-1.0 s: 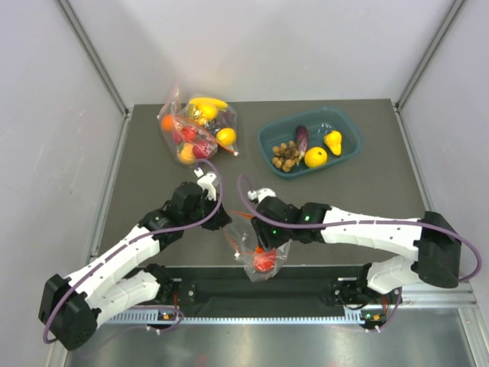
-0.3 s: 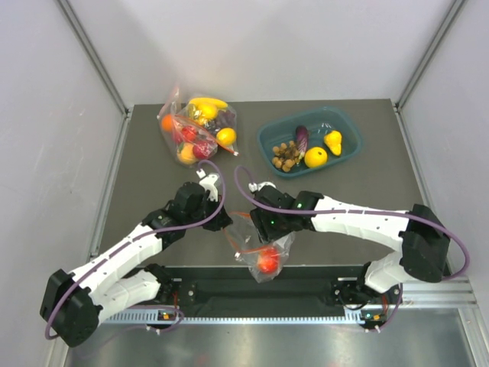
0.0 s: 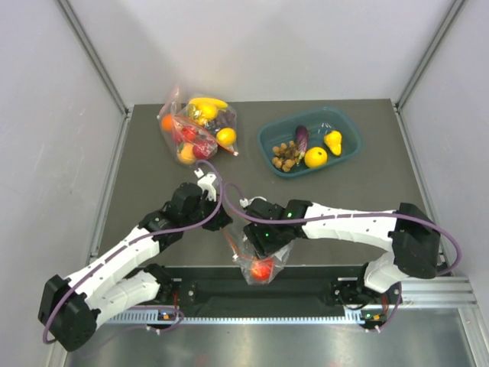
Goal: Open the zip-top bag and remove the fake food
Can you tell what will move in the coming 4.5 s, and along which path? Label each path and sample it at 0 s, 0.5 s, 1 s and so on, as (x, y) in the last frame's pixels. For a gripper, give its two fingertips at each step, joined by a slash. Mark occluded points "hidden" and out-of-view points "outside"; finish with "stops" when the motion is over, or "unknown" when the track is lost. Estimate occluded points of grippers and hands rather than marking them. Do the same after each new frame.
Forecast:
clear zip-top bag with orange seal: (258, 247) (255, 252) (254, 254) (259, 248) (262, 234) (255, 215) (249, 206) (250, 205) (242, 212) (232, 220)
red fake tomato: (261, 268) (258, 270) (256, 271) (261, 249) (262, 216) (281, 179) (315, 143) (325, 136) (321, 140) (319, 139)
robot's left gripper: (231, 220)/(231, 220) (231, 220)/(231, 220) (230, 222)/(230, 222) (230, 223)/(230, 223) (232, 216)/(232, 216) (219, 197)/(219, 197) (215, 195)/(215, 195) (208, 191)/(222, 191) (204, 188)/(224, 189) (190, 161)/(214, 161)
robot's right gripper: (259, 256)/(272, 248) (248, 269)/(264, 256) (247, 269)/(258, 261) (256, 253)/(270, 245) (258, 208)/(275, 205) (267, 182)/(284, 181) (318, 134)/(335, 138) (322, 112)/(346, 119) (318, 117)/(341, 123) (318, 136)/(345, 139)

